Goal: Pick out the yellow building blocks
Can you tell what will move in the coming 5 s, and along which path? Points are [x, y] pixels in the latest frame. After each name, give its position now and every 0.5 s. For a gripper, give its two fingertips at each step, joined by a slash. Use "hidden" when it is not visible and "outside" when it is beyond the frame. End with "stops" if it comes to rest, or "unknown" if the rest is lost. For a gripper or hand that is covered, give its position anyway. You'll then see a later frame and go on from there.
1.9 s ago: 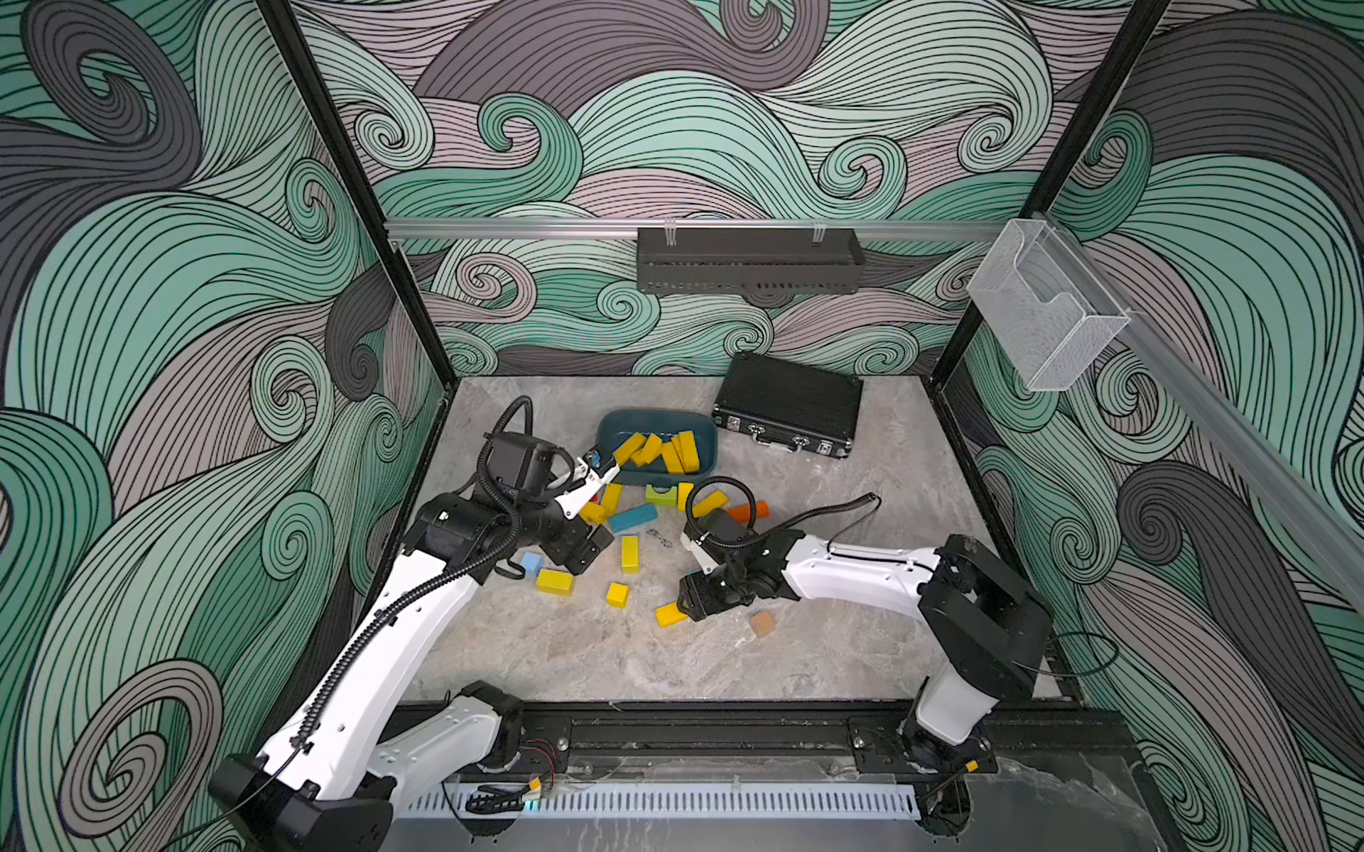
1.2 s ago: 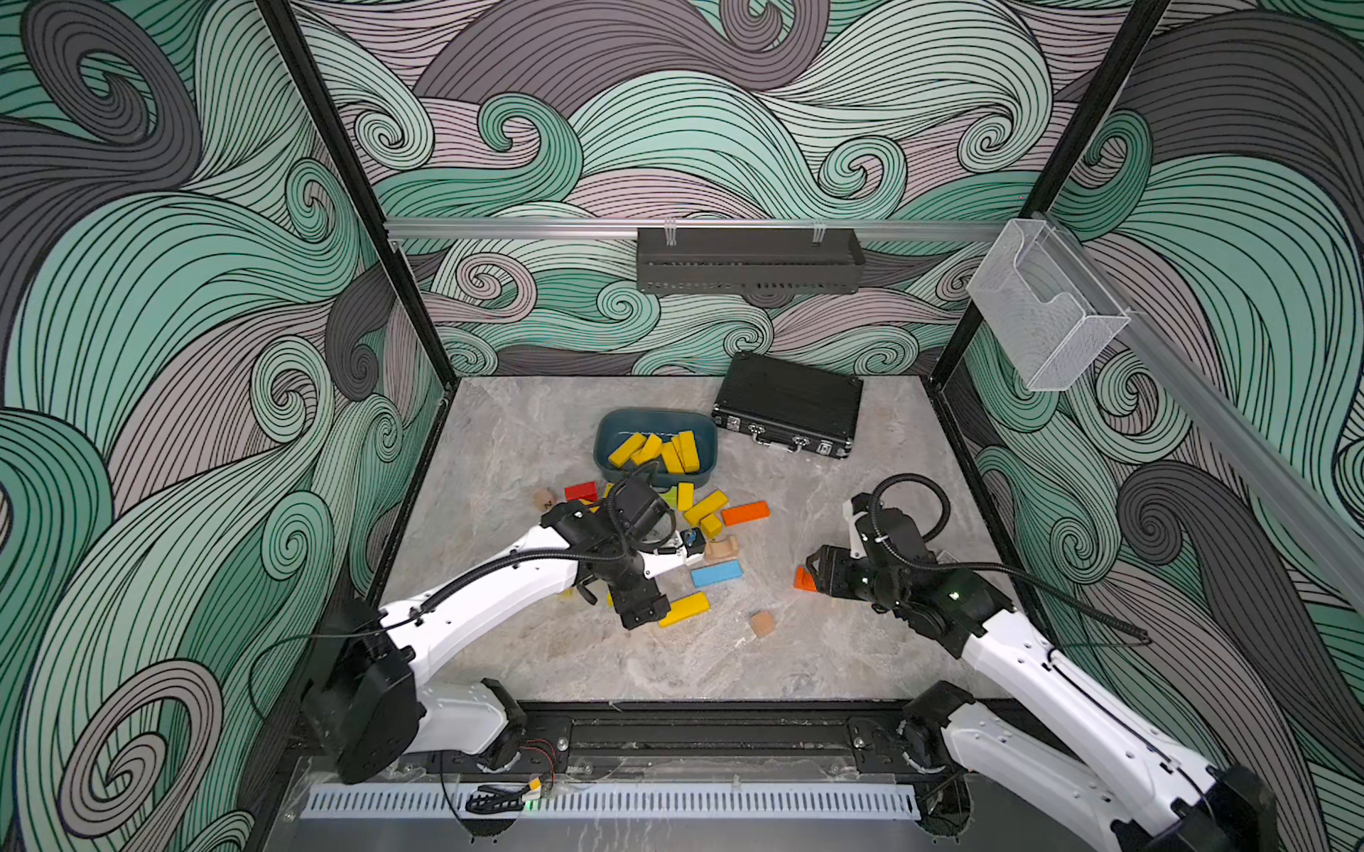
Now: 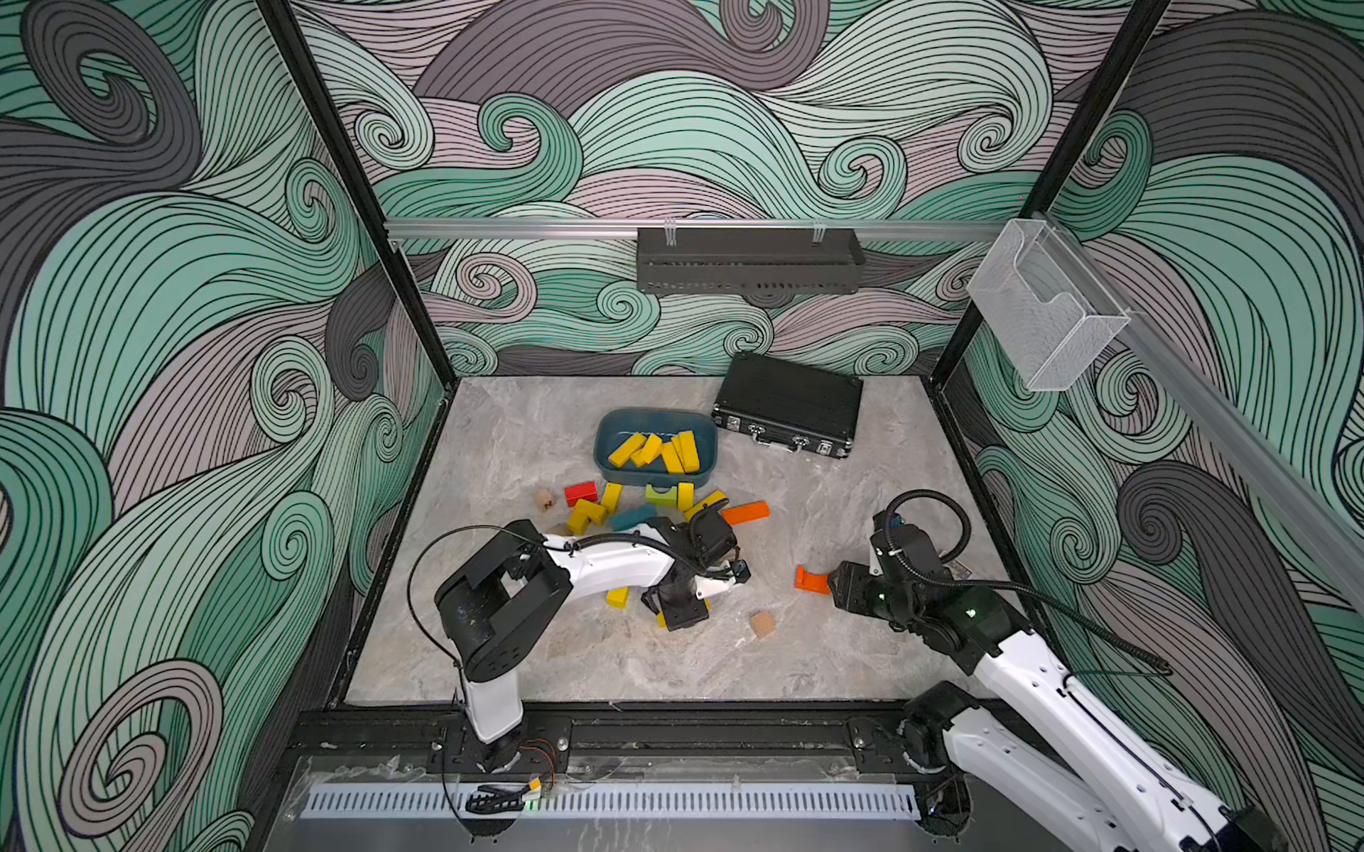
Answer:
long yellow block: [682, 609] [682, 609] hidden hidden hidden [629, 463] [631, 466] [631, 466] [631, 466] hidden hidden
robot's left gripper: [679, 596]/[688, 624] [683, 598]/[688, 613] [696, 532]/[702, 547] [651, 428]/[661, 438] [639, 430]/[650, 439] [624, 437]/[649, 456] [622, 445]/[647, 464] [619, 439]/[648, 461] [614, 440]/[644, 462] [608, 452]/[638, 474] [606, 463]/[635, 485]
robot's right gripper: [829, 579]/[858, 586] [831, 583]/[861, 590] [833, 587]/[865, 595] [836, 598]/[869, 606] [836, 604]/[871, 612] [826, 587]/[861, 592] [825, 581]/[859, 586] [826, 590]/[859, 594] [829, 594]/[860, 598] [830, 597]/[861, 601] [827, 592]/[850, 594]

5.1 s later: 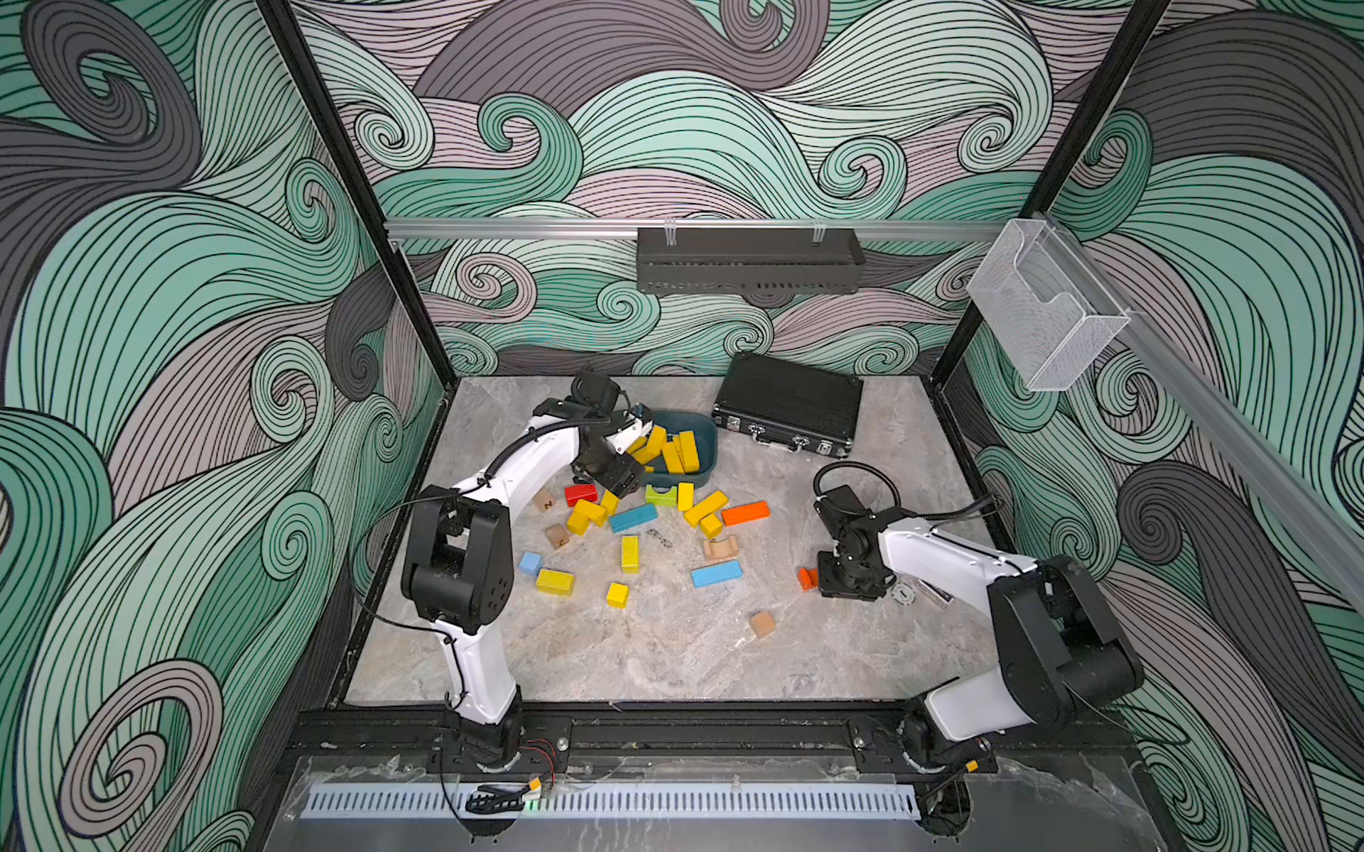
robot's left gripper: [606, 465]/[635, 487] [604, 465]/[634, 487] [606, 468]/[635, 489] [593, 461]/[624, 483] [561, 478]/[595, 500] [553, 525]/[583, 555] [549, 547]/[578, 583] [555, 554]/[582, 593] [597, 575]/[606, 620] [611, 583]/[614, 624] [617, 582]/[619, 617]
robot's right gripper: [827, 591]/[849, 594] [830, 594]/[850, 595] [826, 580]/[846, 582] [801, 523]/[820, 525] [710, 465]/[727, 463] [671, 446]/[686, 443] [669, 448]/[690, 442] [680, 442]/[704, 436] [729, 484]/[753, 477] [769, 546]/[795, 539] [783, 560]/[809, 554]

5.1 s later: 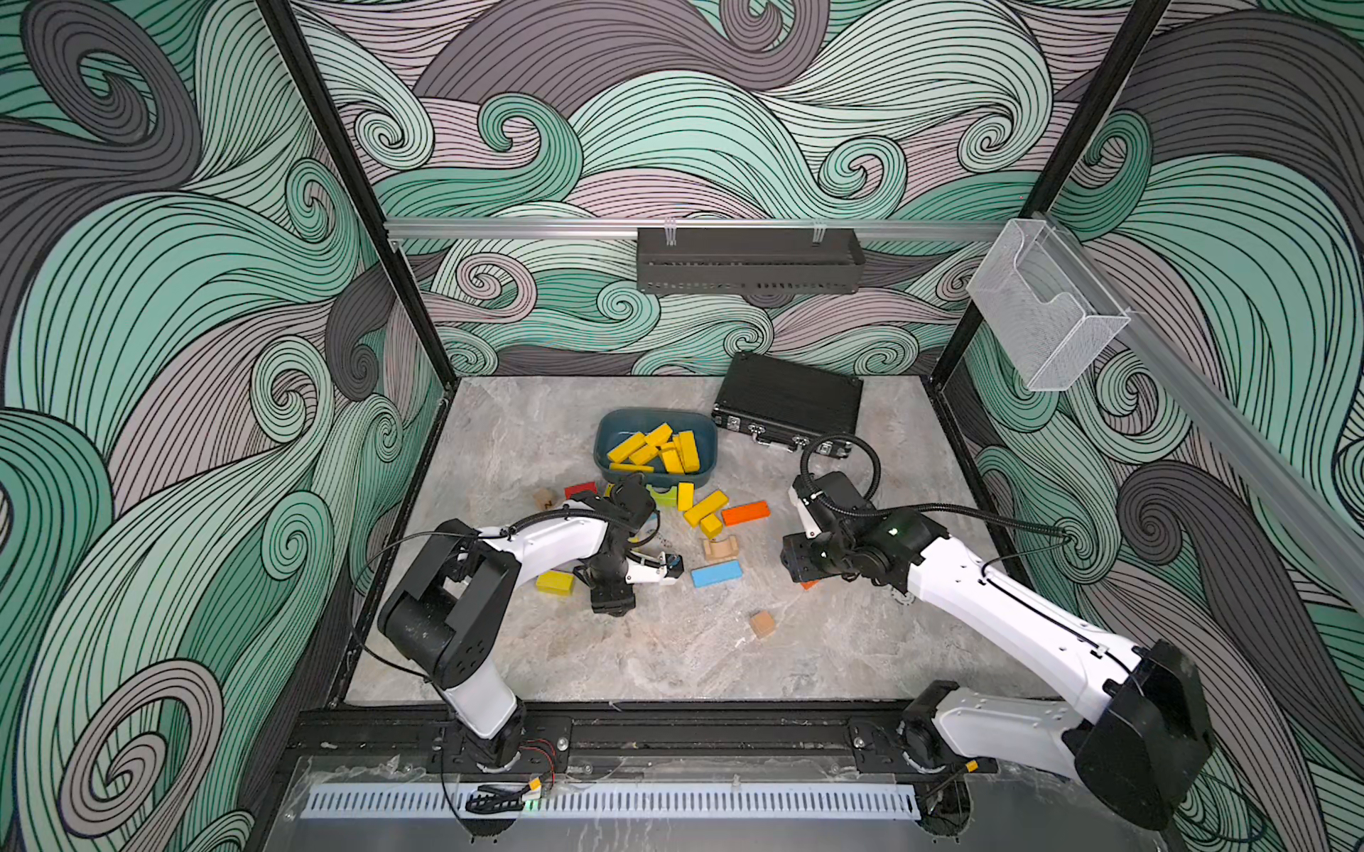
robot's left gripper: [618, 582]/[620, 614] [619, 589]/[619, 605] [630, 551]/[634, 568] [664, 464]/[671, 478] [649, 426]/[658, 436] [640, 441]/[658, 459] [616, 404]/[647, 430] [568, 451]/[611, 488] [563, 477]/[606, 512] [557, 496]/[599, 530] [551, 517]/[592, 549]
robot's right gripper: [783, 560]/[810, 554] [783, 560]/[810, 555] [784, 562]/[810, 557] [792, 579]/[818, 576] [791, 587]/[817, 584] [774, 573]/[800, 569] [731, 534]/[755, 527] [703, 526]/[723, 517] [703, 538]/[720, 528] [706, 537]/[717, 530] [701, 499]/[713, 493]

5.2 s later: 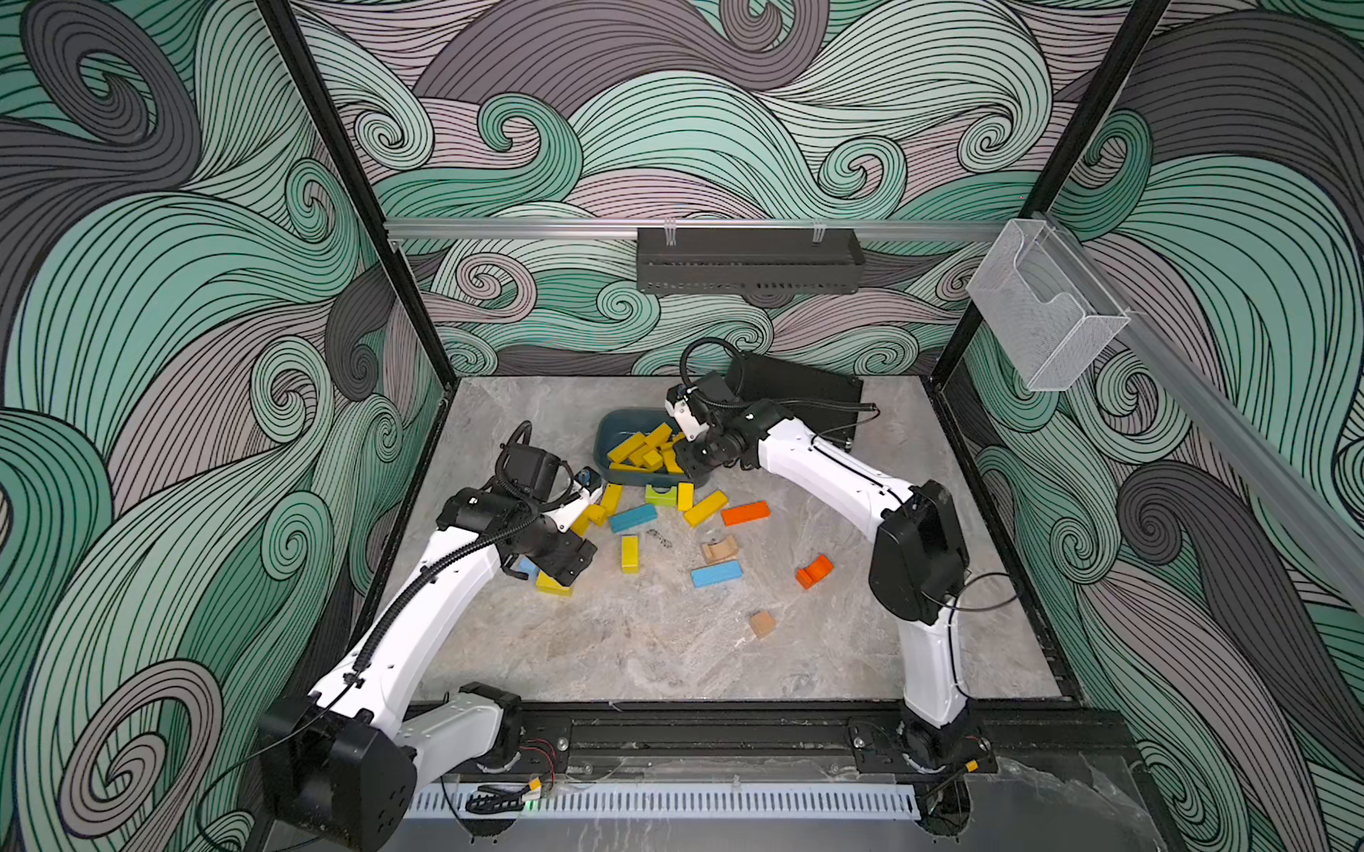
small yellow cube: [578, 522] [578, 522] [578, 522] hidden hidden hidden hidden hidden hidden hidden [618, 454]
robot's left gripper: [546, 528]/[587, 561] [543, 544]/[582, 578] [543, 544]/[582, 577] [546, 535]/[585, 567] [556, 521]/[593, 549] [561, 521]/[590, 541] [564, 515]/[589, 531] [571, 521]/[582, 528] [567, 494]/[580, 502] [606, 411]/[618, 417] [632, 434]/[643, 440]
robot's right gripper: [681, 461]/[693, 455] [687, 445]/[699, 440] [683, 445]/[701, 437] [695, 441]/[715, 433] [722, 523]/[742, 512] [756, 542]/[779, 534] [763, 544]/[786, 537] [766, 549]/[789, 542] [765, 548]/[790, 541] [768, 565]/[792, 560] [773, 575]/[798, 570]

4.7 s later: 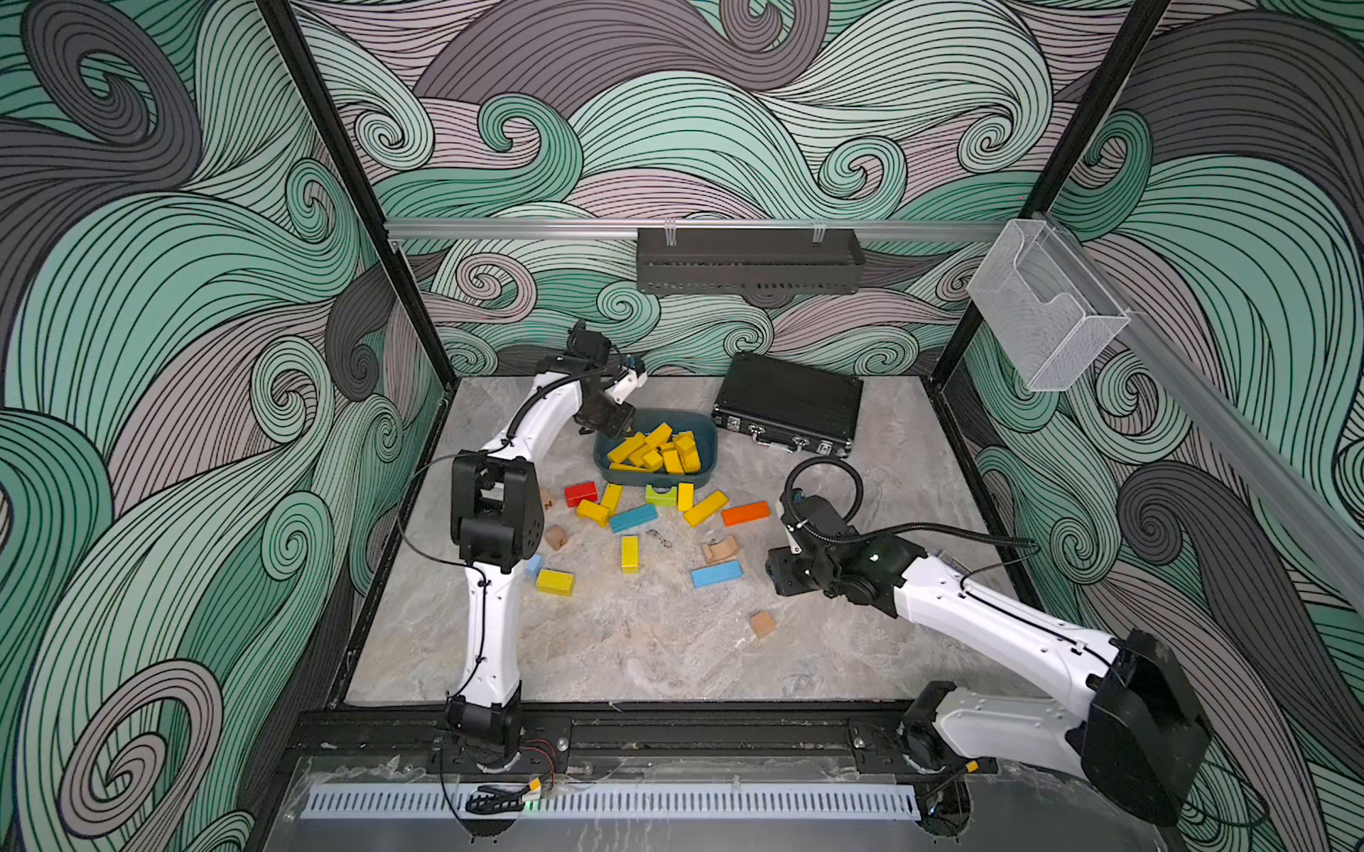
robot's left gripper: [622, 425]/[634, 431] [629, 437]/[649, 448] [615, 405]/[645, 421] [561, 456]/[604, 485] [556, 479]/[599, 509] [554, 490]/[597, 519] [551, 496]/[594, 525] [547, 505]/[590, 534] [546, 510]/[589, 539] [546, 520]/[587, 550] [541, 538]/[582, 568]
robot's right gripper: [767, 569]/[792, 564] [776, 575]/[802, 570] [744, 546]/[770, 540] [683, 512]/[706, 504] [678, 493]/[700, 487] [679, 500]/[701, 493] [676, 495]/[697, 489] [681, 499]/[697, 494] [687, 505]/[700, 501] [682, 482]/[695, 476] [668, 429]/[681, 424]

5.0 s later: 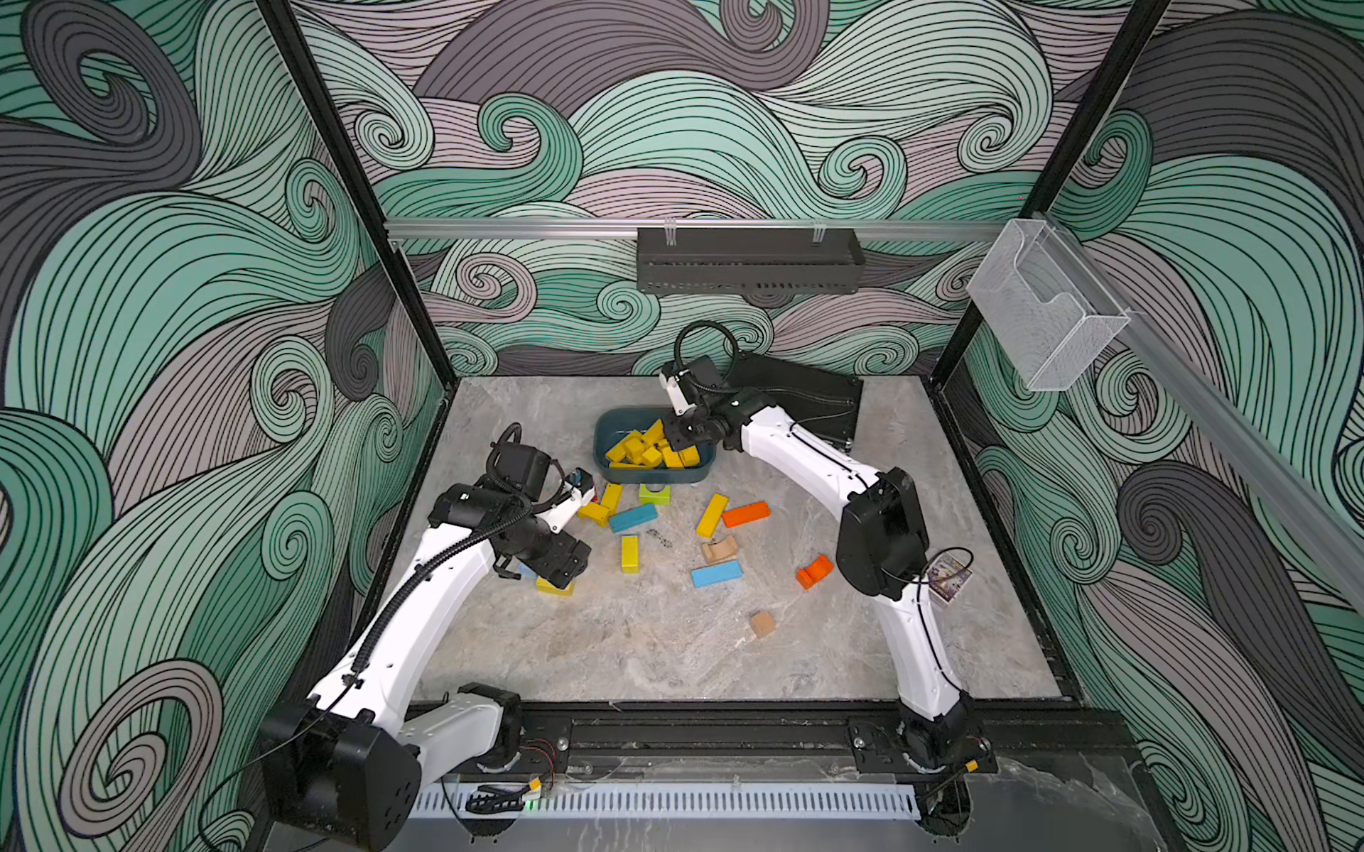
robot's left gripper: [542, 537]/[582, 567] [540, 547]/[580, 579] [541, 550]/[579, 583] [541, 550]/[579, 583] [536, 547]/[575, 581] [536, 544]/[575, 577] [544, 511]/[577, 542] [574, 494]/[595, 522] [582, 503]/[597, 531] stops
robot's right gripper: [668, 430]/[680, 426] [668, 416]/[680, 413] [666, 426]/[679, 421] [665, 435]/[682, 429] [684, 431]/[704, 423] [728, 519]/[748, 511] [757, 553]/[778, 547] [765, 567]/[786, 561] stops

